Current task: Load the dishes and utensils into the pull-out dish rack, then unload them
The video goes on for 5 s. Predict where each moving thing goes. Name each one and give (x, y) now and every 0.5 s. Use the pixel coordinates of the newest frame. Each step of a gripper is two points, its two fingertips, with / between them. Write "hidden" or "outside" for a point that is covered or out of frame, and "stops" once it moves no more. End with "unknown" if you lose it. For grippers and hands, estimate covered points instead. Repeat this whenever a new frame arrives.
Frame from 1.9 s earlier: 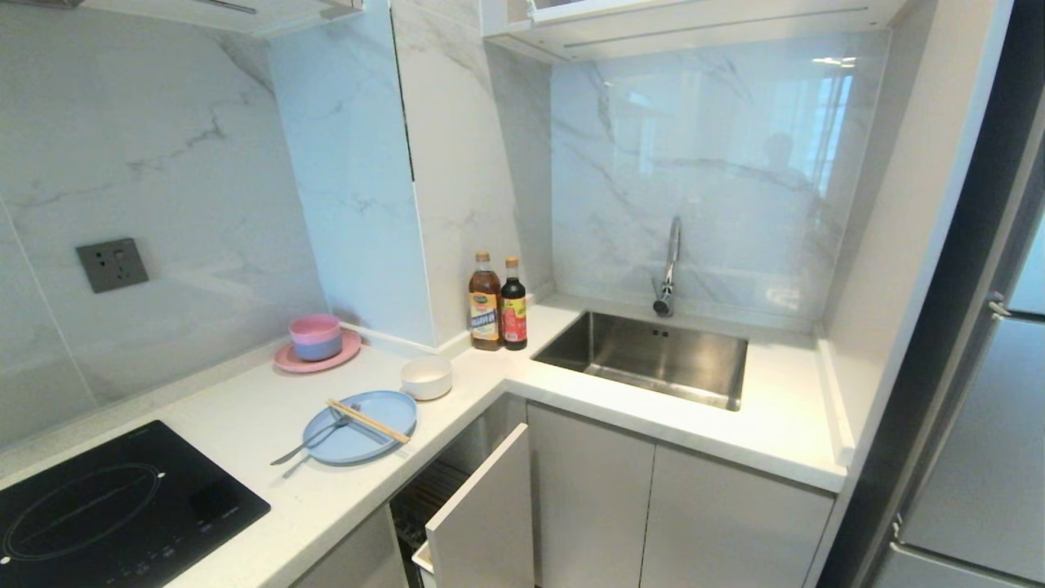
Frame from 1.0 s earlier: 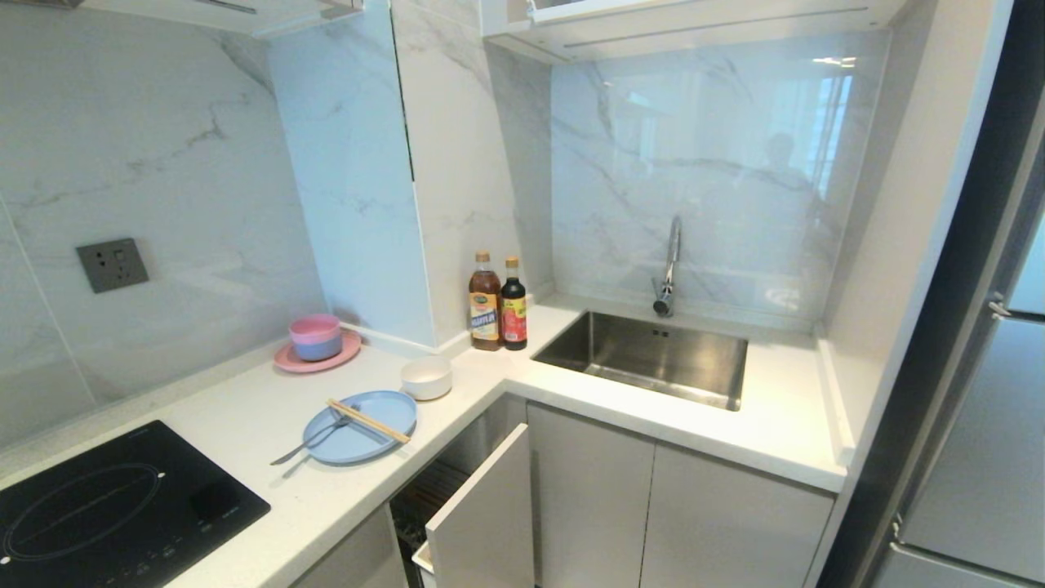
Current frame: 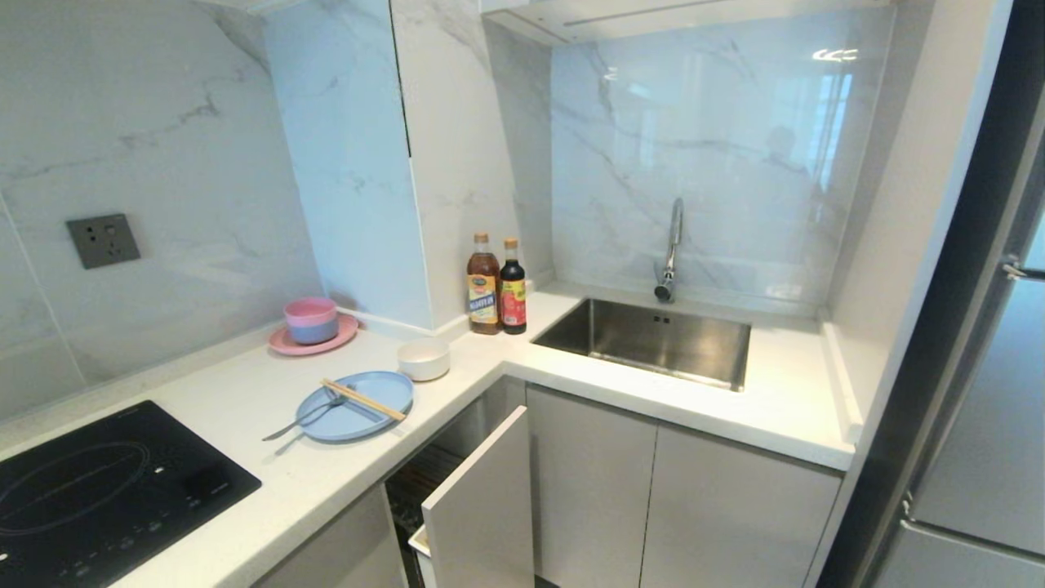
pull-out dish rack drawer: (467, 513) (463, 496) (460, 480) (457, 465) stops
pair of wooden chopsticks: (363, 399) (356, 370) (348, 331) (341, 298) (340, 294) (340, 294) (340, 294) (340, 294) (340, 294) hidden hidden
robot's left gripper: outside outside outside outside outside outside outside outside (143, 168)/(145, 168) (384, 284)/(385, 284) (414, 332)/(415, 332)

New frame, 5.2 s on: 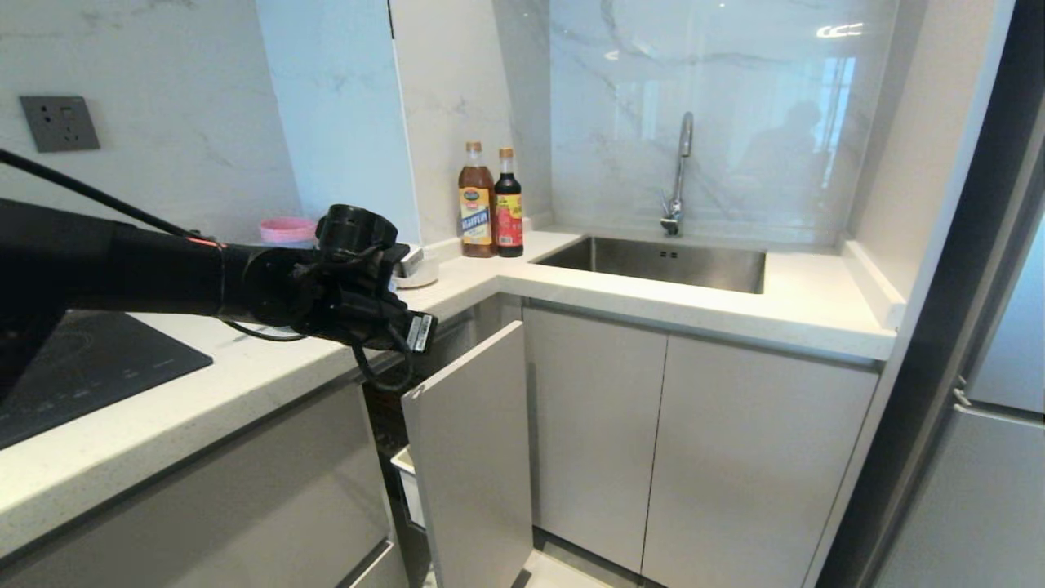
pull-out dish rack drawer: (456, 462) (456, 462) (456, 462) (456, 462) (470, 467) (485, 474) (498, 482) (510, 488) (520, 492) stops
robot's left gripper: (421, 342)/(422, 342) (422, 359)/(423, 359) (424, 370)/(425, 370) (435, 379)/(436, 379) (456, 388)/(457, 388) (493, 395)/(494, 395) (530, 412)/(530, 413) (569, 430)/(571, 431) (595, 440)/(596, 440) (595, 439)/(596, 439) (567, 417)/(568, 417)

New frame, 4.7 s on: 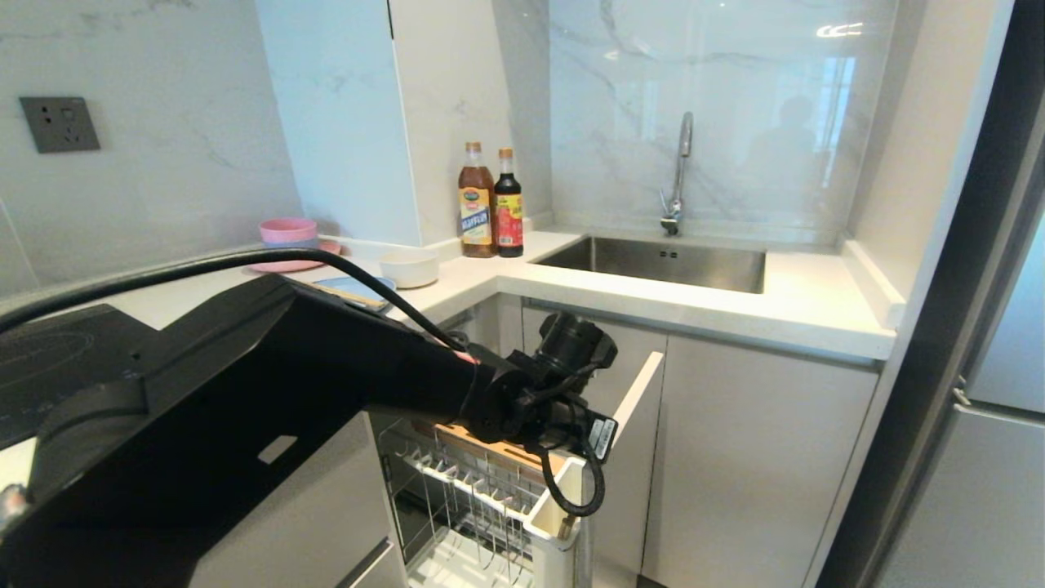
pull-out dish rack drawer: (524, 493) (524, 493) (524, 493) (524, 493) (524, 493) (524, 493) (524, 493) (524, 493) (524, 492) (524, 486) (522, 471)
pair of wooden chopsticks: (340, 294) hidden (340, 294) (340, 294) (340, 294) (340, 294) (340, 294) (340, 294) (339, 292) (325, 279) (296, 255)
robot's left gripper: (585, 435)/(586, 435) (543, 396)/(544, 396) (420, 322)/(421, 322) outside outside outside outside outside stops

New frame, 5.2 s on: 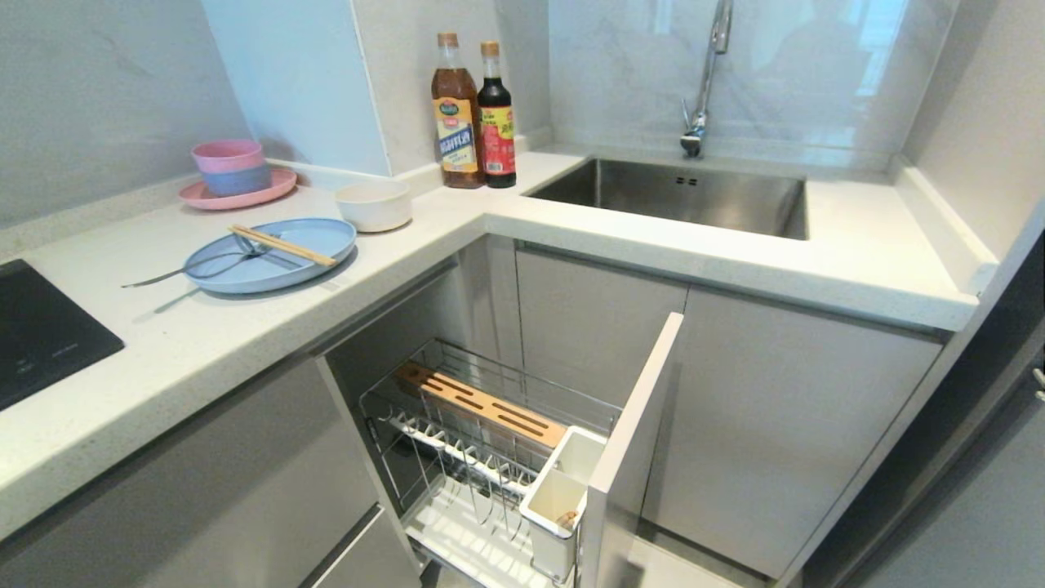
pull-out dish rack drawer: (521, 466) (517, 450) (516, 438) stops
pair of wooden chopsticks: (284, 245) (239, 219) (189, 197) (161, 184) stops
robot's left gripper: outside outside outside outside outside outside outside outside (103, 62)/(105, 61) (111, 111)/(133, 94) (112, 184)/(190, 137)

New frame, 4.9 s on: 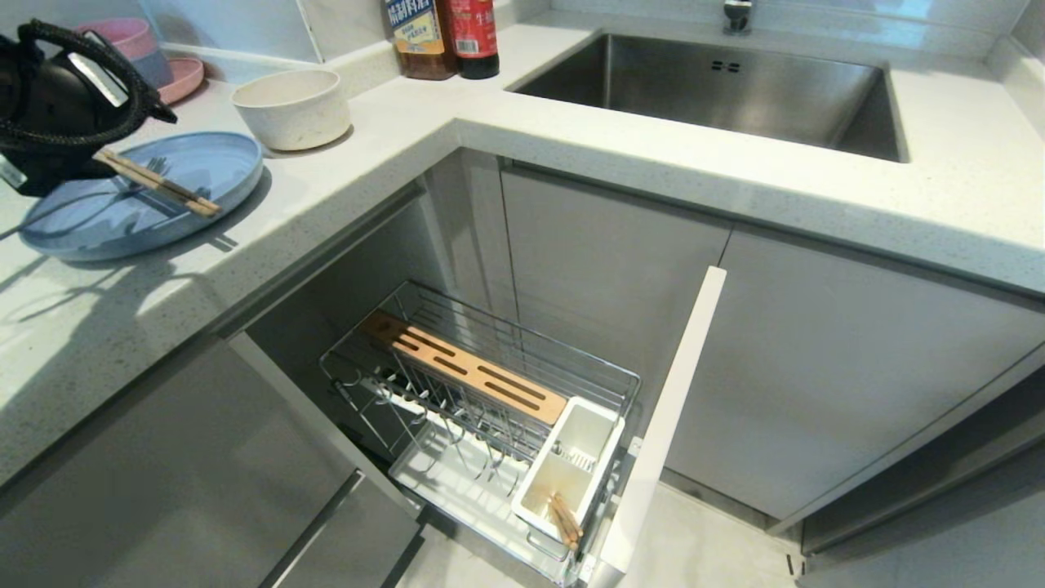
pair of wooden chopsticks: (157, 181) (157, 181) (157, 181) (157, 181) (157, 181) (157, 181) (158, 180) (87, 119) hidden hidden (253, 312)
robot's left gripper: (113, 166)/(179, 123) (110, 203)/(206, 150) (120, 219)/(226, 164) (126, 222)/(234, 168) (130, 228)/(239, 177) (153, 217)/(219, 186) (179, 202)/(190, 197) (123, 148)/(134, 141) outside outside (271, 290)/(270, 274)

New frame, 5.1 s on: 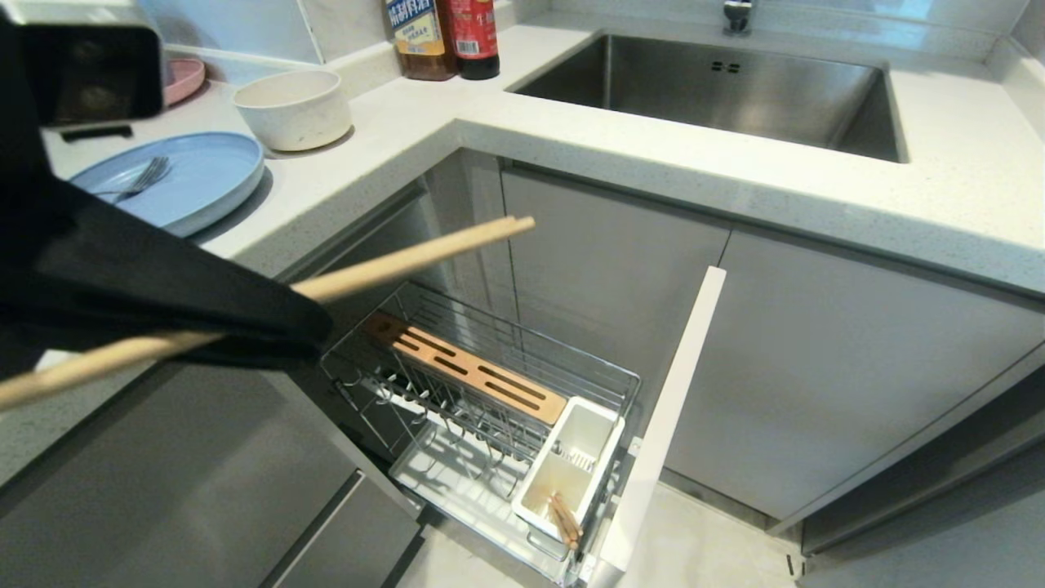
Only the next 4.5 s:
pair of wooden chopsticks: (253, 312) (329, 427) (405, 542) (417, 542) (442, 534) (464, 529) (483, 526) (501, 524) (510, 523) (514, 524)
robot's left gripper: (318, 371)/(324, 361) (401, 519)/(414, 517) (437, 565)/(449, 566) (450, 553)/(460, 556) (464, 552)/(473, 556) (476, 549)/(484, 553) (493, 546)/(501, 550) (509, 542)/(516, 546) (513, 547)/(520, 551) (517, 550)/(522, 552)

